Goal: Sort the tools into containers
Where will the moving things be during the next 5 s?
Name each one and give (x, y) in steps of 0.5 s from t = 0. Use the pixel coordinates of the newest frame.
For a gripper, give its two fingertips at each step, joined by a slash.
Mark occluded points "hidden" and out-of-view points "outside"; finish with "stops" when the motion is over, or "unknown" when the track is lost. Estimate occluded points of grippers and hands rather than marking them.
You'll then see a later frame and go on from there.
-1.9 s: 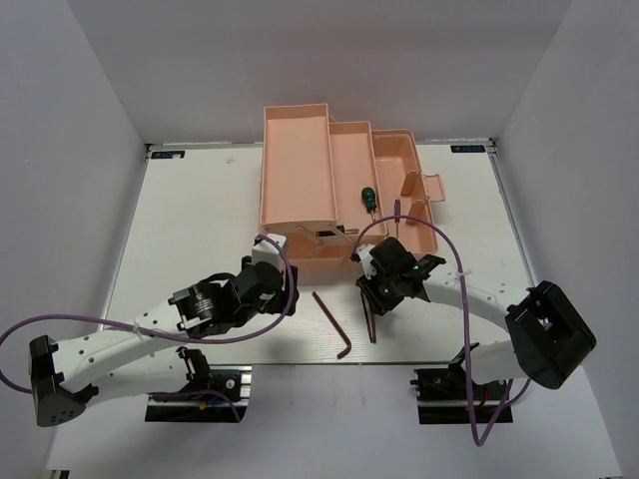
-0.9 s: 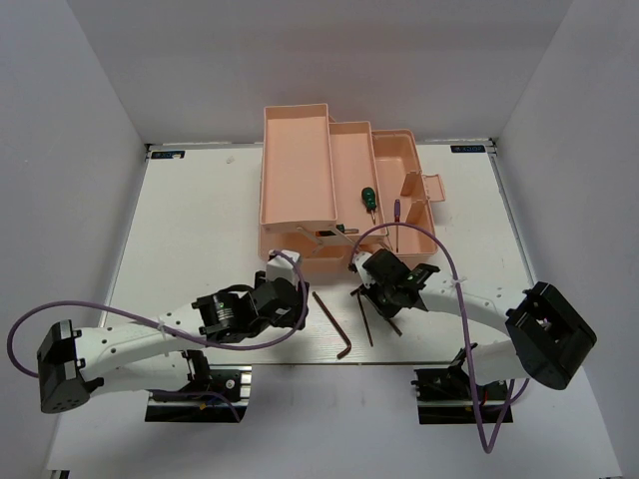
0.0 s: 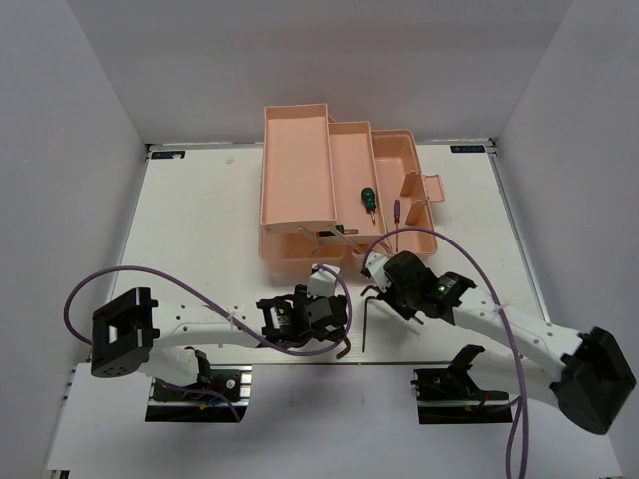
large brown hex key: (333, 325) (334, 325) (335, 325) (335, 325) (335, 325) (335, 325) (337, 325) (344, 324) (347, 305) (309, 203) hidden
medium brown hex key: (392, 302) (373, 276) (338, 221) (305, 194) (297, 186) stops
robot's left gripper: (314, 316)/(341, 323) (315, 320)/(343, 322) (309, 322)/(335, 321) (308, 323)/(334, 321) (319, 317)/(348, 313) (333, 319)/(355, 312) (322, 323)/(338, 317) (326, 318)/(326, 318) (363, 310)/(363, 310) (307, 212)/(307, 212) (301, 140)/(301, 140)
robot's right gripper: (398, 304)/(398, 304) (386, 299)/(386, 299) (349, 225)/(349, 225) (299, 169)/(302, 166) (341, 163)/(363, 150) (411, 246)/(433, 237) (416, 256)/(438, 249) (421, 260)/(431, 257) (406, 291)/(415, 285) (398, 303)/(406, 297) (384, 302)/(389, 298)

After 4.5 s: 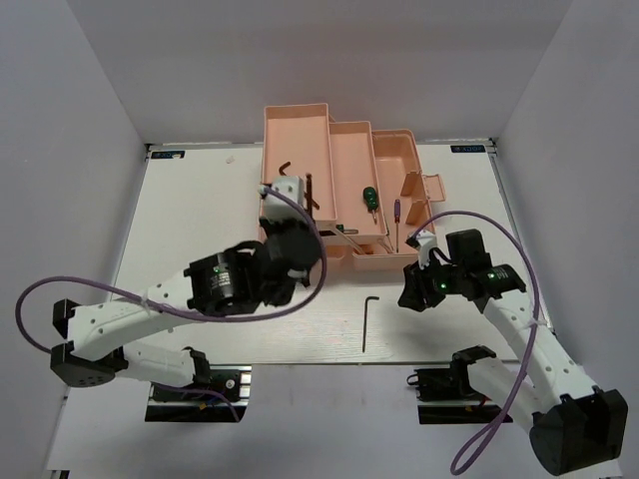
large brown hex key: (309, 203) hidden (296, 174) stops
thin brown hex key: (366, 321) (366, 321) (366, 321) (366, 321) (362, 323) (353, 325) (347, 327) (329, 317) (290, 249) (288, 169) (301, 170)
robot's left gripper: (312, 220)/(312, 220) (300, 141)/(300, 141) (288, 139)/(317, 139) (236, 206)/(271, 203) (227, 249)/(260, 246) (229, 254)/(261, 252) (225, 257)/(257, 255) (221, 263)/(253, 260) (209, 258)/(242, 253) (203, 258)/(235, 251) (218, 259)/(250, 254)
robot's right gripper: (399, 302)/(408, 295) (385, 303)/(390, 298) (375, 307)/(379, 303) (365, 324)/(374, 318) (356, 322)/(364, 315) (345, 326)/(349, 319) (342, 324)/(342, 324) (322, 323)/(322, 323) (286, 254)/(286, 254) (290, 161)/(290, 161) (292, 178)/(297, 167)

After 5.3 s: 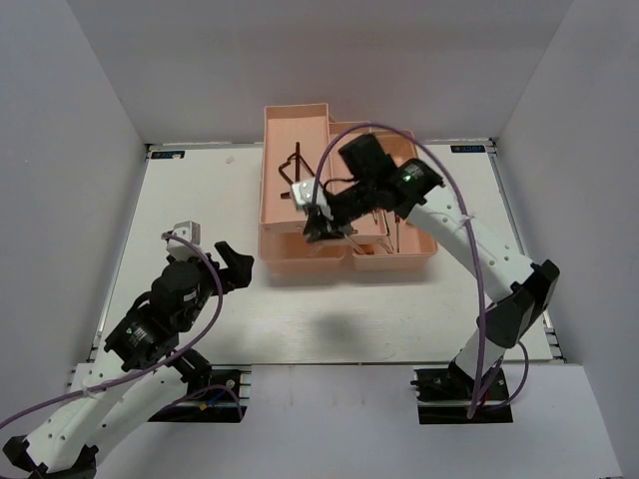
large brown hex key: (296, 174) (296, 173) (296, 173) (296, 175) (306, 172) (310, 173) (317, 176) (323, 179) (325, 180) (326, 180) (333, 177)
medium brown hex key: (295, 186) (295, 185) (295, 185) (295, 187) (306, 183) (311, 184) (318, 188) (324, 192) (326, 194) (327, 194) (333, 191)
thin brown hex key: (309, 171) (309, 171) (309, 171) (309, 172) (319, 168) (323, 170) (329, 173) (335, 176) (337, 177) (339, 177) (345, 174)
pink plastic toolbox: (344, 193) (344, 193) (344, 193) (345, 194) (350, 194) (351, 194) (355, 197) (364, 196) stops
stubby green screwdriver: (371, 202) (371, 202) (371, 202) (372, 202) (383, 199) (385, 200) (391, 204) (399, 204) (401, 204) stops
slim purple screwdriver: (397, 220) (397, 220) (397, 220) (397, 220) (404, 220) (405, 222) hidden (425, 217) (425, 217) (424, 220) (421, 223)
robot's left gripper: (219, 261)/(250, 256) (217, 264)/(248, 259) (215, 271)/(245, 265) (235, 301)/(260, 289) (258, 290)/(270, 284) (267, 278)/(268, 277) (278, 263)/(282, 261) (291, 272)/(295, 270) (293, 264)/(296, 262) (271, 240)/(282, 235) (270, 255)/(272, 254)
robot's right gripper: (305, 241)/(303, 234) (297, 265)/(295, 246) (293, 268)/(292, 251) (294, 262)/(294, 262) (302, 259)/(302, 258) (301, 261)/(301, 261) (306, 267)/(306, 267) (304, 280)/(306, 252) (312, 283)/(312, 255) (314, 275)/(313, 274) (300, 266)/(300, 263)

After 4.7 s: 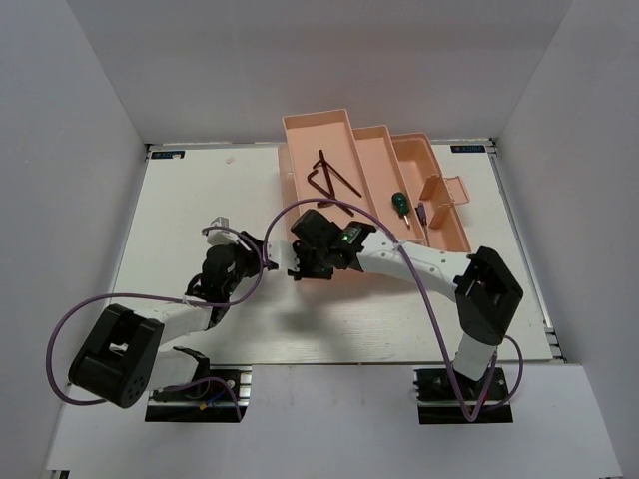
large brown hex key: (326, 181) (336, 175) (343, 174) (351, 173) (353, 174) (359, 179) (363, 180) (366, 182) stops
medium brown hex key: (327, 194) (336, 190) (342, 189) (348, 186) (349, 187) (356, 193) (361, 195) (365, 198) stops
thin brown hex key: (339, 177) (348, 173) (354, 172) (362, 171) (364, 173) (370, 178) (376, 180) (379, 181) stops
pink plastic toolbox: (366, 198) (365, 199) (369, 200) (372, 202) (372, 204) (379, 205) (383, 204) stops
stubby green screwdriver: (401, 207) (403, 209) (409, 209) (414, 212) (413, 218) (419, 223) (424, 221) (428, 221) stops
slim purple screwdriver: (423, 222) (420, 225) hidden hidden hidden (435, 241) (439, 238) (443, 237) (444, 237) hidden hidden
robot's left gripper: (264, 252)/(277, 245) (280, 248)/(281, 247) (298, 238)/(299, 236) (298, 226)/(299, 224) (299, 227)/(300, 226) (303, 229)/(304, 227) (306, 228)/(307, 226) (308, 227)/(309, 225) (310, 229)/(310, 228) (310, 227)/(311, 225) (311, 224)/(312, 223)
robot's right gripper: (309, 274)/(309, 271) (301, 267)/(301, 265) (306, 270)/(306, 267) (297, 258)/(298, 255) (297, 270)/(298, 267) (304, 283)/(305, 271) (319, 289)/(320, 265) (328, 297)/(332, 271) (323, 297)/(328, 270) (310, 274)/(313, 252) (412, 141)/(412, 141)

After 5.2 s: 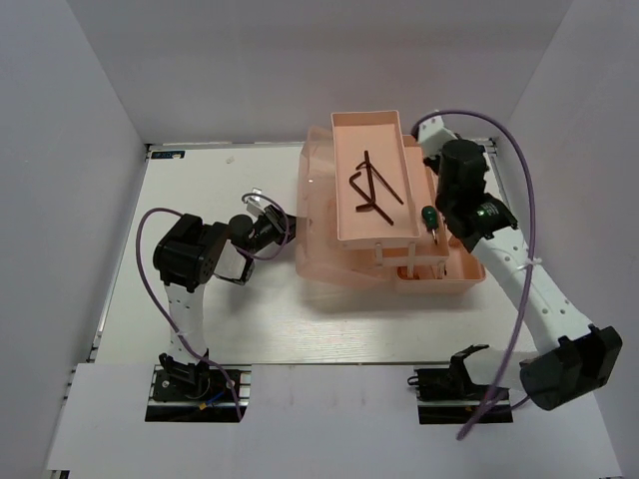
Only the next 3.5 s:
large brown hex key: (369, 183) (386, 183) (407, 185) (418, 196) (414, 199) (403, 197) (384, 194) (379, 194)
medium brown hex key: (368, 199) (386, 199) (406, 201) (417, 209) (414, 210) (403, 208) (383, 205) (378, 205)
thin brown hex key: (382, 182) (399, 182) (420, 183) (431, 193) (427, 194) (415, 192) (395, 188) (390, 187)
pink plastic toolbox: (387, 204) (395, 200) (404, 194) (420, 199) (419, 201) (407, 200) (388, 198) (383, 198)
robot's left gripper: (311, 222)/(312, 221) (316, 207)/(316, 206) (349, 168)/(350, 168) (384, 166)/(384, 166) (327, 196)/(335, 199) (307, 232)/(319, 234) (306, 229)/(319, 231) (267, 220)/(298, 224)
robot's right gripper: (470, 154)/(470, 154) (498, 233)/(498, 233) (465, 227)/(465, 227) (459, 224)/(459, 224) (460, 224)/(470, 226) (440, 225)/(453, 223) (425, 222)/(438, 219) (456, 228)/(487, 224)

